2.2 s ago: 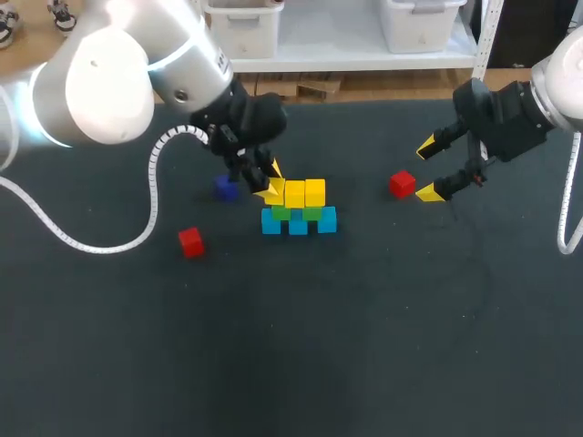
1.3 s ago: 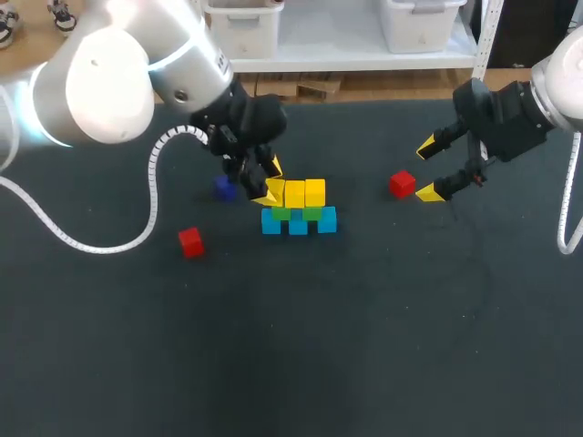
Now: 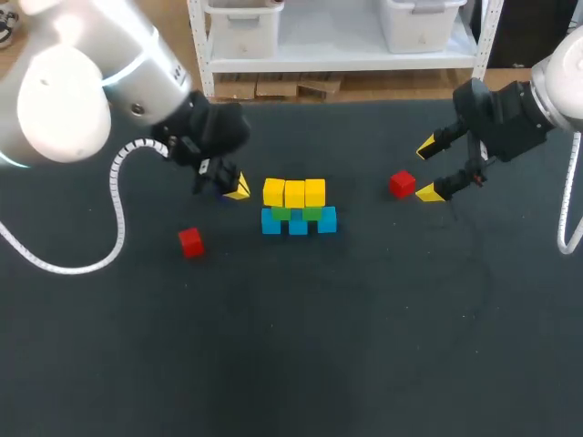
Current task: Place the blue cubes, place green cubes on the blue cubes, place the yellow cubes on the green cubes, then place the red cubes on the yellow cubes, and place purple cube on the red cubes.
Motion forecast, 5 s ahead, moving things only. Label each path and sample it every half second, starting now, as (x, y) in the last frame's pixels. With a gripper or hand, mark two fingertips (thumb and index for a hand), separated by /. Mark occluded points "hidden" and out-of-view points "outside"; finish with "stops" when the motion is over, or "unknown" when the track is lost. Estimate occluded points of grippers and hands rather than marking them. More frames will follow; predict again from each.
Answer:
red cube: (191, 242) (191, 242) (191, 242) (191, 242) (191, 242) (191, 242) (191, 242) (191, 242) (191, 242) (200, 216) (221, 183)
robot's left gripper: (244, 194)/(244, 194) (253, 194)/(253, 194) (259, 193)/(259, 193) (253, 193)/(253, 193) (225, 198)/(223, 207) (199, 205)/(199, 245) (186, 217)/(190, 258) (182, 221)/(188, 257) (186, 233)/(188, 246) (194, 210)/(194, 225) (217, 167)/(214, 182)

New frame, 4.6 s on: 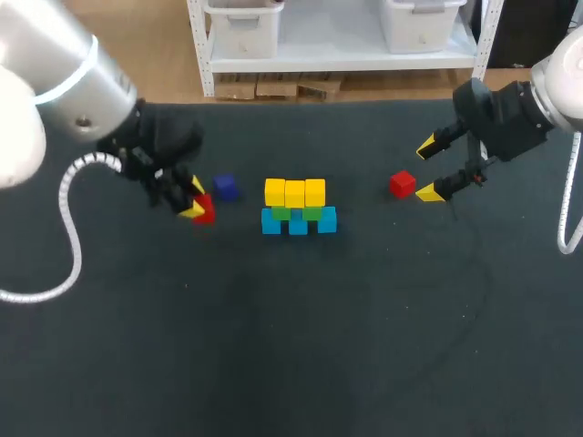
red cube: (202, 209) (226, 177) (260, 173) (279, 174) (281, 177) stops
robot's left gripper: (197, 199)/(197, 213) (223, 164)/(220, 179) (261, 159)/(258, 173) (278, 161)/(274, 174) (280, 164)/(277, 176) (281, 166)/(278, 178) (284, 167)/(281, 179) (283, 166)/(280, 178) (283, 166)/(280, 178) (283, 167)/(280, 179) (285, 155)/(278, 187)

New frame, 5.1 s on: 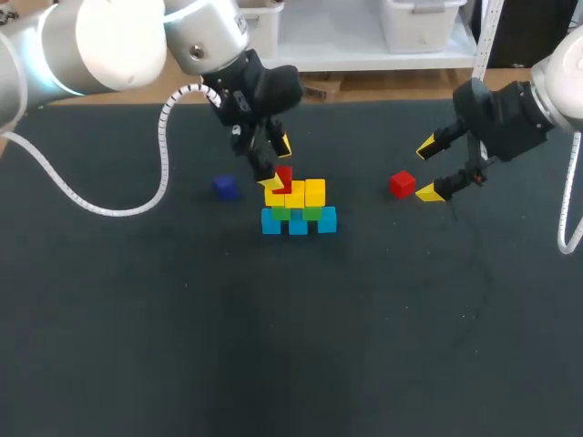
robot's left gripper: (285, 154)/(277, 186) (268, 148)/(263, 174) (225, 145)/(216, 186) (193, 149)/(182, 194) stops
robot's right gripper: (421, 195)/(422, 156) (421, 195)/(422, 156) (421, 195)/(421, 156) (421, 195)/(422, 156) (423, 195)/(413, 151) (431, 186)/(402, 145) (420, 181)/(390, 145) (416, 186)/(391, 158) (410, 193)/(395, 177) (413, 189)/(398, 174) (410, 188)/(398, 176)

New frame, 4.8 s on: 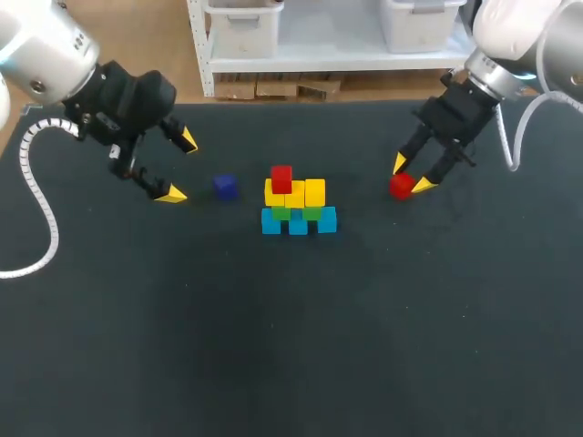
red cube: (402, 186) (400, 179) (385, 176) (365, 175) (346, 173) (327, 174) (314, 175) (308, 175) stops
human hand: outside outside outside outside outside (275, 5)/(271, 21) (322, 31)/(322, 45) outside outside outside outside
robot's right gripper: (413, 190)/(397, 174) (409, 184)/(399, 173) (395, 166)/(388, 155) (373, 167)/(372, 157) (350, 177)/(351, 164) (330, 180)/(333, 164) (317, 180)/(320, 164) (312, 182)/(315, 166) stops

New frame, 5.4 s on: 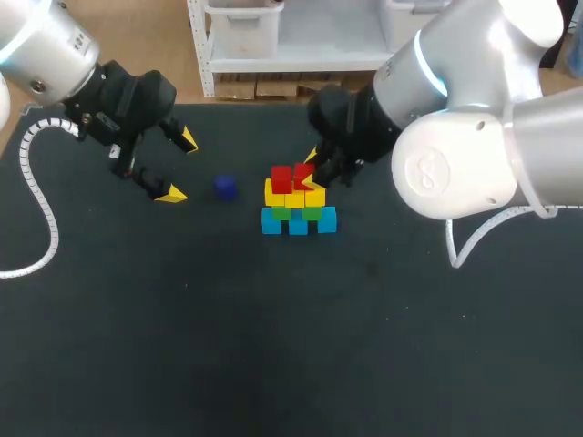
robot's left gripper: (192, 150)/(181, 196) (192, 150)/(181, 196) (192, 150)/(181, 196) (192, 150)/(181, 196) (192, 150)/(181, 196) (192, 150)/(181, 196) (200, 153)/(193, 198) (209, 142)/(186, 184) (228, 148)/(190, 181) (240, 161)/(200, 188) (245, 165)/(204, 190)
robot's right gripper: (308, 183)/(311, 167) (309, 185)/(311, 165) (310, 182)/(312, 167) (310, 182)/(312, 167) (309, 188)/(312, 160) (326, 173)/(339, 134) (366, 180)/(380, 144) (383, 188)/(395, 153) (387, 194)/(399, 160) (384, 201)/(395, 167) (383, 200)/(395, 167)

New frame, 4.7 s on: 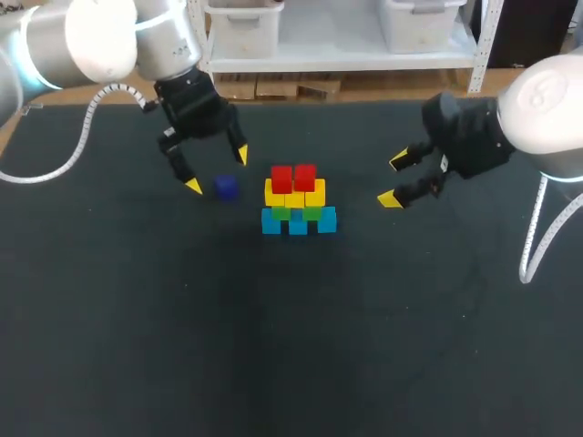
purple cube: (226, 188) (226, 188) (224, 188) (227, 157) (230, 127) (268, 130) (294, 146) (299, 159) (296, 164) stops
robot's left gripper: (242, 163)/(202, 189) (245, 167)/(206, 191) (236, 180)/(213, 193) (231, 173)/(217, 181) (235, 119)/(224, 129) (265, 116)/(259, 127) (303, 137)/(300, 151) (301, 150)/(300, 165) (296, 154)/(295, 169) stops

